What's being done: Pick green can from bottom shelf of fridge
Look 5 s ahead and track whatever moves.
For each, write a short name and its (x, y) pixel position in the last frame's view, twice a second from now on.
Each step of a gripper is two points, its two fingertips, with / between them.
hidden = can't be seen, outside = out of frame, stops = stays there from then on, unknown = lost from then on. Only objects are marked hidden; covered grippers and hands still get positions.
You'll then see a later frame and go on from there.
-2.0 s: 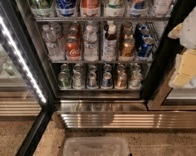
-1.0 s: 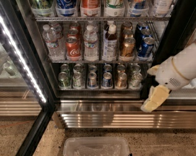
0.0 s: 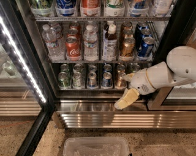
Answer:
robot gripper with yellow fingers: (123, 77)/(116, 107) (114, 81)/(105, 107) (104, 84)/(94, 107) (97, 87)/(86, 108) (94, 88)/(84, 108) (83, 90)/(74, 109) (76, 93)/(70, 109) (74, 93)/(68, 108) (74, 90)/(66, 111) (69, 85)/(63, 108) (68, 85)/(61, 104)

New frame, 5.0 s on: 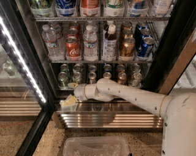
robot gripper with yellow fingers: (68, 85)/(61, 104) (68, 86)/(61, 102) (68, 87)/(61, 101) (68, 82)/(60, 103) (68, 77)/(58, 104) (66, 74)/(57, 100) (64, 73)/(55, 96) (63, 73)/(56, 92) (62, 73)/(56, 88) (61, 72)/(56, 85) (61, 69)/(56, 83)

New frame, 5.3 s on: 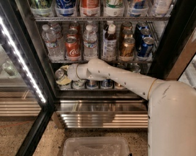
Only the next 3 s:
green can: (62, 76) (64, 76) (66, 77) (71, 78) (76, 79) (77, 88) (77, 94)
robot gripper with yellow fingers: (61, 67)/(57, 82) (63, 66)/(58, 81) (66, 67)/(60, 82) (71, 68)/(65, 83) (75, 69)/(69, 84) (79, 79)/(69, 93) (79, 84)/(68, 99)

